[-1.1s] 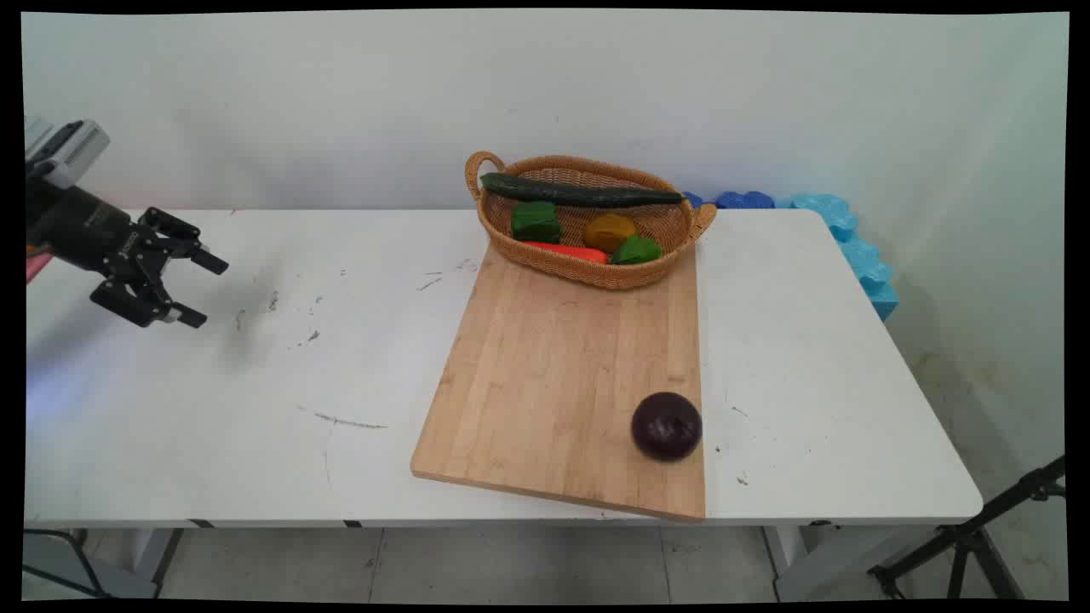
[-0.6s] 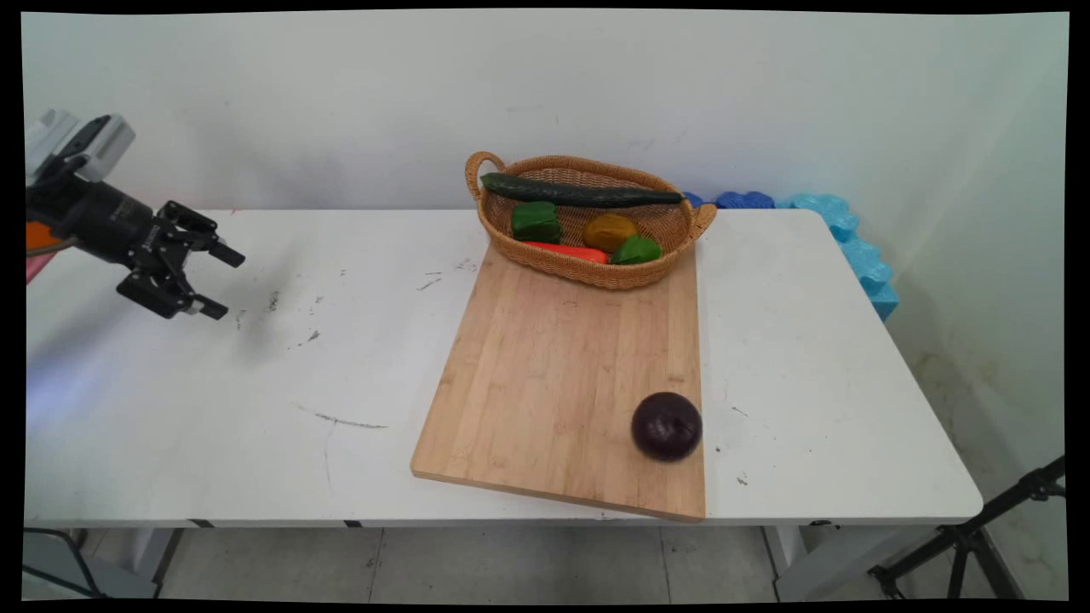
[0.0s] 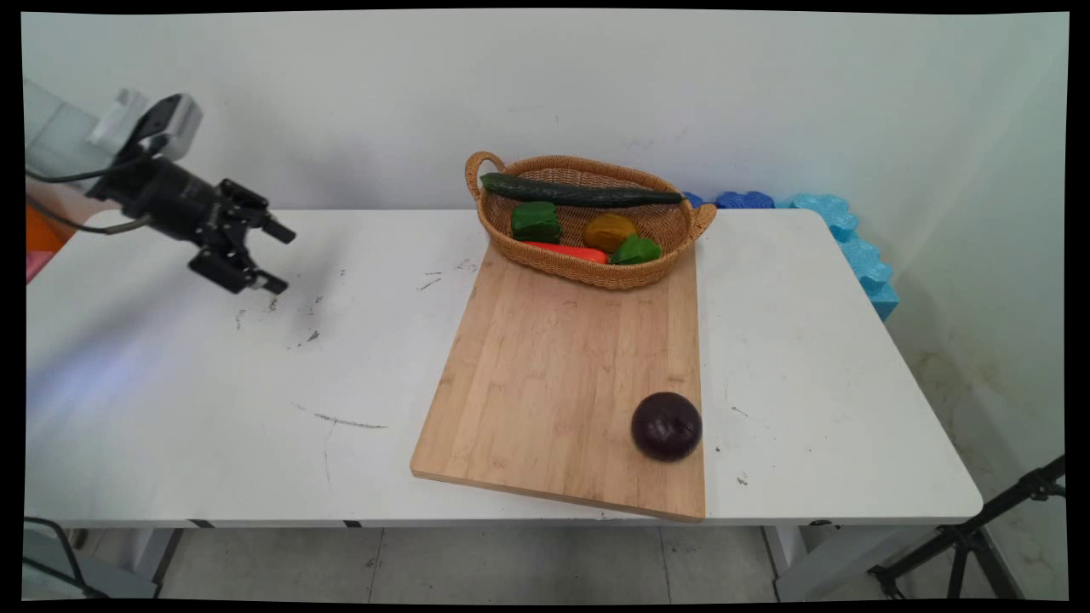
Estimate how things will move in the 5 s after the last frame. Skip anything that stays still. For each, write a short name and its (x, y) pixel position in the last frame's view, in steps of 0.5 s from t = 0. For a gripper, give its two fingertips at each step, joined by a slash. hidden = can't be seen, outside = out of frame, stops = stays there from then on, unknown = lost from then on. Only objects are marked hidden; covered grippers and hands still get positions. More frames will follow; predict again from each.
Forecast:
dark green cucumber: (579, 194) (579, 194) (579, 194) (579, 194) (579, 194) (579, 194) (579, 194) (579, 195) (578, 196) (576, 187) (576, 171)
black two-finger gripper: (293, 237)/(283, 289) (361, 207)/(359, 258) (426, 180)/(426, 230) (481, 161)/(480, 209) (530, 150)/(521, 194) (558, 155)/(552, 198) (571, 166)/(567, 207) (573, 179)/(566, 207) (573, 187)/(563, 205) (570, 178)/(560, 195) (567, 161)/(556, 180)

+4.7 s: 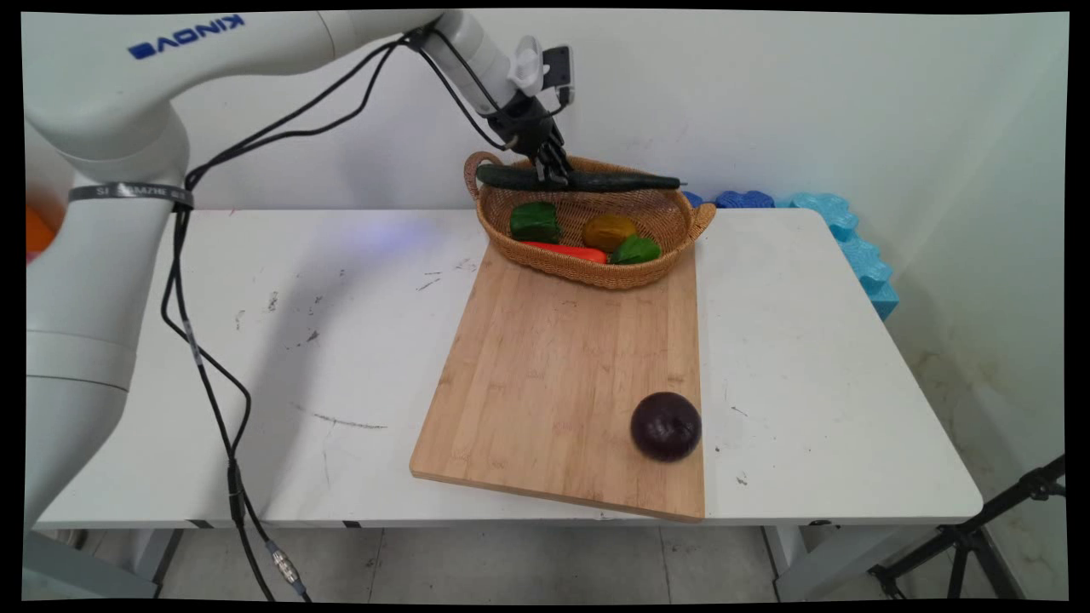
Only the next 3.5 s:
dark green cucumber: (576, 180) (576, 163) (576, 156) (576, 159) (574, 182) (573, 231) (572, 281) (575, 313)
black two-finger gripper: (569, 170)/(559, 187) (566, 153)/(553, 173) (565, 145)/(549, 166) (565, 149)/(547, 171) (560, 174)/(542, 194) (559, 221)/(540, 241) (561, 271)/(544, 291) (566, 303)/(551, 324)

